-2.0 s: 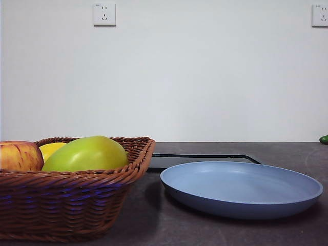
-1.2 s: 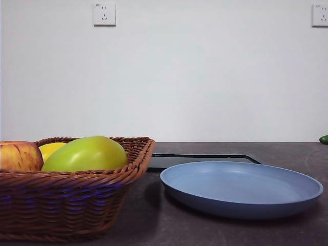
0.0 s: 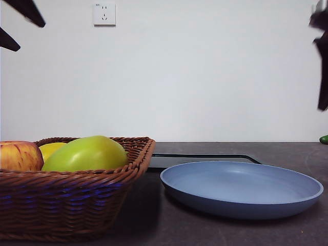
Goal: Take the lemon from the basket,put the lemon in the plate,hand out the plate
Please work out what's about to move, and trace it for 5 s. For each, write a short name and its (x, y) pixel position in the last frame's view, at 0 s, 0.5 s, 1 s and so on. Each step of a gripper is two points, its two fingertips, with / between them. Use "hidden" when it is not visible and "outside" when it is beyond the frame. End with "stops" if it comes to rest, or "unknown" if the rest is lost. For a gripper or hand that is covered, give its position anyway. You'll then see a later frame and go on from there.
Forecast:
blue plate: (242, 190) (242, 190) (242, 177) (255, 115) (261, 80) (254, 80) (227, 111) (227, 111) (231, 116) (242, 131) (231, 140)
yellow lemon: (57, 158) (57, 158) (57, 158) (57, 158) (56, 158) (83, 108) (197, 29) (219, 90) (228, 96) (245, 117) (231, 131)
left gripper: (18, 49)/(44, 25) (19, 51)/(49, 22) (19, 62)/(51, 38) (34, 110)/(70, 100) (42, 150)/(68, 149) (75, 106)/(102, 112) (181, 36)/(220, 23) (203, 94)/(244, 93) (204, 93)/(247, 91) outside outside
right gripper: (321, 110)/(327, 123) (285, 175)/(323, 186) (298, 172)/(304, 172) (315, 106)/(321, 108) (323, 71)/(327, 74) (314, 72)/(320, 75) (285, 110)/(291, 111) (286, 109)/(292, 111) (290, 113)/(296, 115) (297, 124)/(303, 126) (276, 135)/(281, 137)

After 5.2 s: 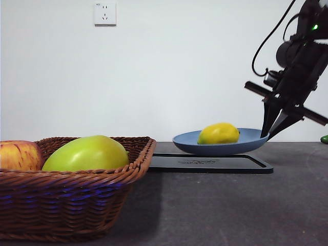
blue plate: (221, 142) (218, 155) stops
yellow lemon: (219, 135) (215, 147) stops
left gripper: outside outside outside outside (46, 24)/(69, 2) (0, 36)/(6, 11) (0, 35)/(8, 8) outside outside outside outside
right gripper: (262, 138)/(266, 140) (258, 153)/(262, 159) (264, 119)/(280, 126) (286, 19)/(327, 25) outside (302, 30)/(327, 51) (304, 27)/(327, 48) stops

